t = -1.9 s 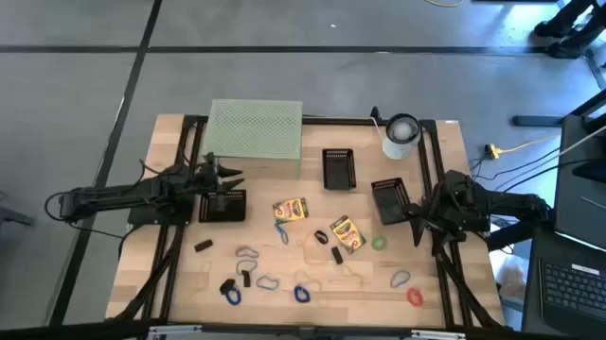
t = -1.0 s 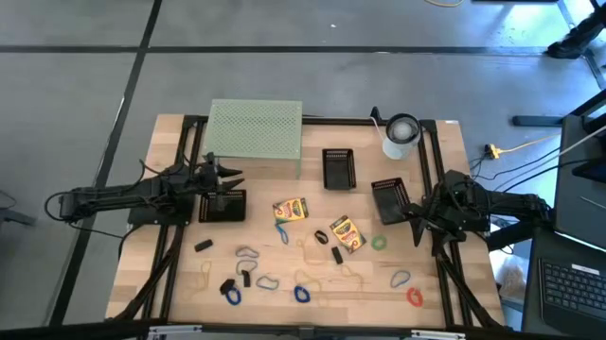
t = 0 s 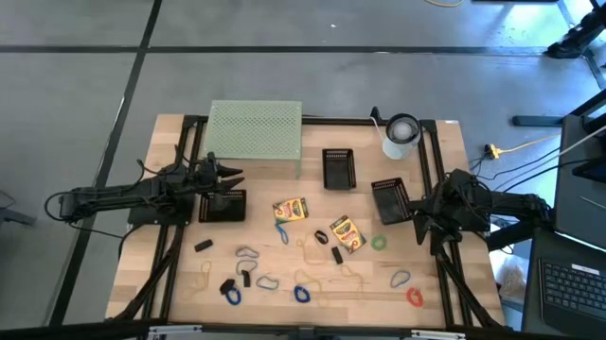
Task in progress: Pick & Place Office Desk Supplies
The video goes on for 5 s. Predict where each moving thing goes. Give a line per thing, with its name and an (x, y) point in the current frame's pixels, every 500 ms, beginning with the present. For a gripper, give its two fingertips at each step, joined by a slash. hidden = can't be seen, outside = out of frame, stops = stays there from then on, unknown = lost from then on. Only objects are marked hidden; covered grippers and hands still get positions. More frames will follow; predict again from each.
robot's left gripper: (244, 172)/(245, 178) (244, 172)/(245, 178) (244, 173)/(245, 178) (243, 169)/(244, 174) (243, 169)/(244, 174) (242, 167)/(244, 173) (241, 162)/(242, 168) (261, 172)/(262, 179) (287, 189)/(287, 196) (300, 209)/(299, 222) (300, 217)/(299, 230)
robot's right gripper: (433, 255)/(420, 245) (433, 256)/(421, 246) (436, 257)/(425, 248) (384, 195)/(383, 178) (387, 168)/(388, 160) (388, 167)/(387, 162) (390, 167)/(390, 158) (382, 165)/(386, 153) (356, 191)/(358, 178) (349, 214)/(352, 201) (334, 219)/(340, 211)

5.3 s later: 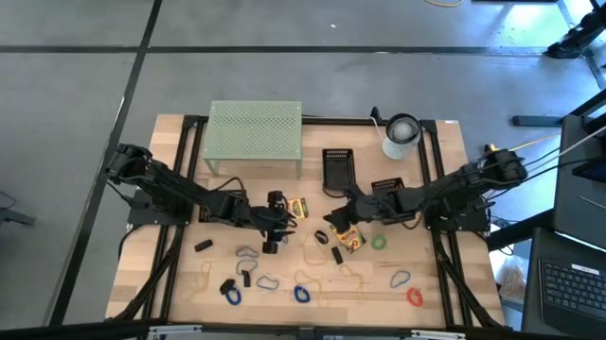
yellow crayon box: (291, 210) (291, 210) (292, 209) (293, 209) (294, 208) (294, 208) (294, 208) (294, 209) (322, 213) (351, 218) (380, 223)
robot's left gripper: (294, 219)/(294, 231) (276, 212)/(277, 223) (274, 211)/(274, 222) (278, 210)/(279, 222) (279, 211)/(279, 222) (279, 211)/(280, 222) (279, 211)/(280, 222) stops
robot's right gripper: (323, 217)/(331, 212) (303, 218)/(312, 213) (304, 209)/(315, 205) (306, 207)/(317, 203) (302, 209)/(313, 206) (307, 208)/(310, 207) (308, 206)/(309, 206) (306, 206)/(306, 206) (316, 202)/(316, 202) (353, 206)/(353, 206) (389, 217)/(389, 217)

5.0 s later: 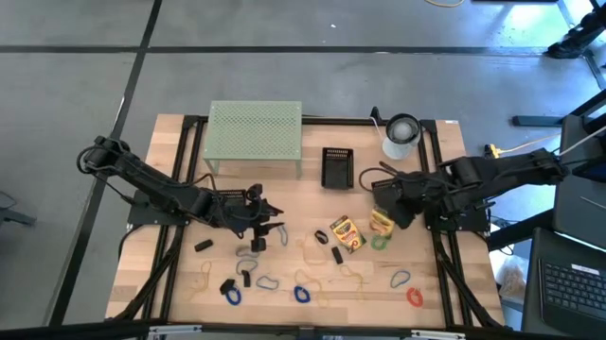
yellow crayon box: (382, 223) (387, 206) (393, 189) (397, 178) hidden hidden hidden hidden (387, 205) stops
robot's right gripper: (390, 216)/(390, 216) (401, 204)/(401, 204) (404, 189)/(404, 189) (402, 186)/(402, 186) (400, 192)/(400, 192) (399, 193)/(399, 192) (395, 194)/(402, 189) (385, 192)/(394, 186) (375, 238)/(380, 233) (377, 257)/(380, 249) (378, 258)/(380, 248)

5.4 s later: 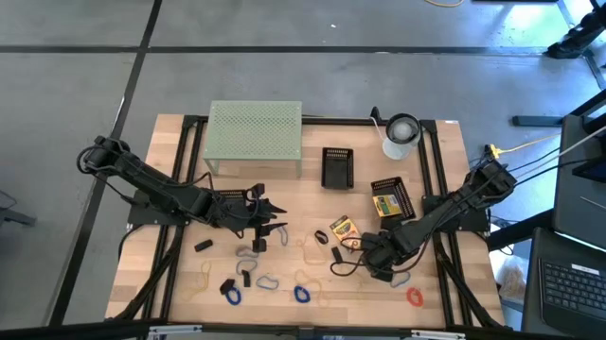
green hair tie: hidden hidden hidden hidden hidden (328, 245) (321, 250) (321, 253) (318, 250) (287, 223) hidden
robot's left gripper: (287, 213)/(287, 223) (287, 213)/(287, 223) (287, 213)/(287, 223) (287, 213)/(288, 223) (299, 218)/(298, 234) (316, 244)/(312, 258) (328, 244)/(324, 256) (325, 252)/(323, 257) (325, 244)/(325, 245) (290, 216)/(290, 218) (234, 199)/(235, 200)
robot's right gripper: (379, 257)/(381, 248) (379, 256)/(380, 246) (375, 252)/(377, 243) (376, 250)/(376, 250) (352, 241)/(352, 240) (323, 251)/(323, 251) (319, 254)/(319, 254) (322, 262)/(322, 261) (323, 262)/(321, 256) (343, 238)/(341, 226) (349, 229)/(349, 219)

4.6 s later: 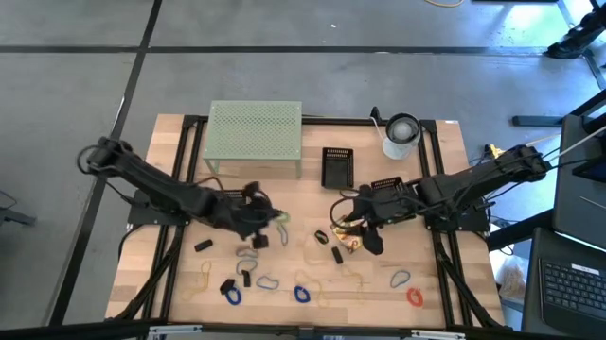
robot's left gripper: (276, 212)/(276, 213) (231, 199)/(232, 200) (225, 197)/(229, 204) (252, 202)/(255, 210) (265, 207)/(268, 216) (265, 209)/(268, 218) (265, 210)/(267, 218) (266, 209)/(268, 217) (271, 198)/(274, 206) (273, 197)/(276, 206) (274, 202)/(277, 212)
robot's right gripper: (345, 234)/(345, 222) (349, 229)/(349, 219) (349, 229)/(349, 219) (343, 234)/(344, 224) (342, 248)/(346, 240) (335, 255)/(339, 248) (335, 259)/(337, 254) (334, 235)/(334, 235) (335, 169)/(336, 169) (339, 161)/(340, 160) (336, 165)/(342, 157)

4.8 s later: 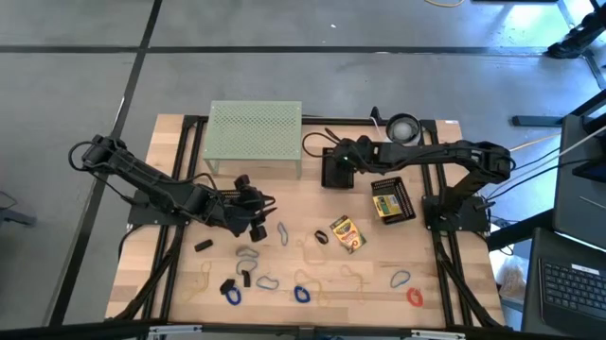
light blue hair tie: (282, 234) (282, 234) (282, 234) (282, 234) (282, 234) hidden hidden (309, 223) stops
robot's left gripper: (274, 200)/(277, 209) (272, 202)/(275, 213) (286, 220)/(285, 231) (284, 231)/(280, 241) (281, 235)/(280, 237) (296, 227)/(296, 227) (310, 214)/(310, 215) (308, 226)/(308, 226) (308, 230)/(308, 230) (308, 222)/(308, 222) (309, 229)/(309, 229)
robot's right gripper: (337, 163)/(341, 158) (334, 172)/(341, 162) (332, 203)/(337, 193) (334, 222)/(339, 211) (334, 221)/(339, 210) (334, 219)/(339, 209) (318, 221)/(318, 209) (316, 236)/(313, 220) (313, 237)/(310, 218) (314, 244)/(309, 225) (312, 236)/(309, 221)

